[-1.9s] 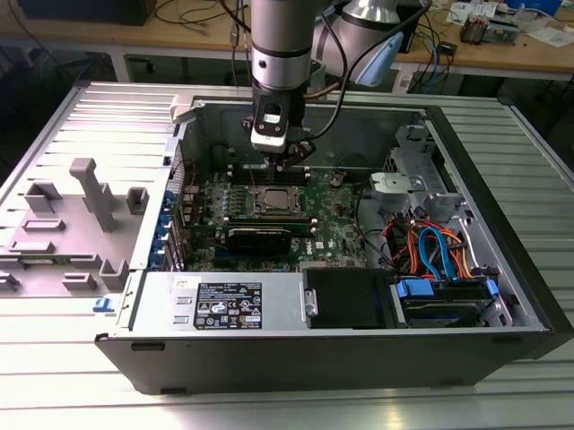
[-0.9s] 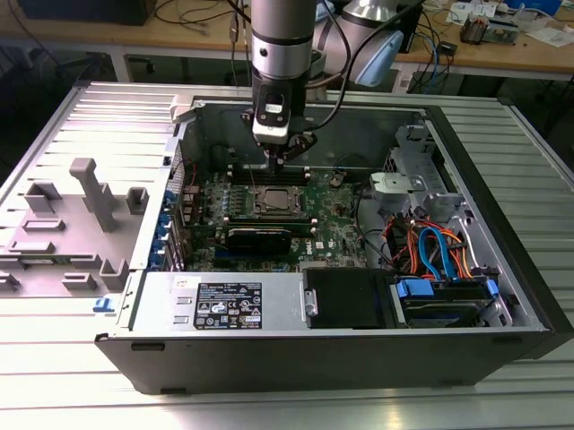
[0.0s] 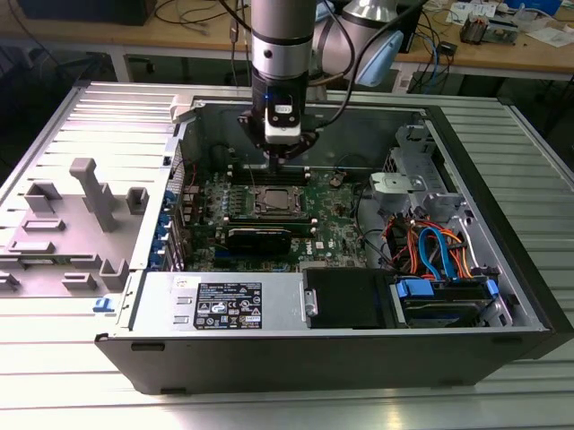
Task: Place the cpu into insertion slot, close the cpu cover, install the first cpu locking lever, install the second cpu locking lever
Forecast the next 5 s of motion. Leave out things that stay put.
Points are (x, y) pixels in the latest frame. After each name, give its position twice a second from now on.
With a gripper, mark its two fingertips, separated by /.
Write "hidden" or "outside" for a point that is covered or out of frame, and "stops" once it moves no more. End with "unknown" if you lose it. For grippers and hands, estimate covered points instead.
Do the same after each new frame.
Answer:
gripper: (276, 171)/(275, 171) (275, 171)/(275, 171) (275, 171)/(274, 171) (265, 171)/(265, 171) (261, 170)/(260, 170) (258, 170)/(257, 170) (253, 170)/(252, 170) stops

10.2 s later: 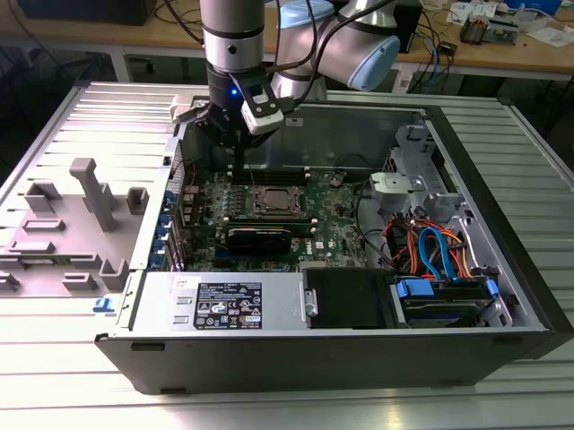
metal cpu locking lever: (252, 176) (252, 176) (252, 176) (254, 176) (259, 176) (268, 178) stops
gripper: (240, 164)/(240, 164) (240, 163)/(240, 163) (240, 162)/(240, 162) (243, 163)/(243, 163) (252, 163)/(252, 163) (265, 165)/(265, 165) (268, 166)/(268, 166) (272, 168)/(272, 168) (275, 171)/(274, 171) (276, 174)/(276, 174) (278, 175)/(278, 175)

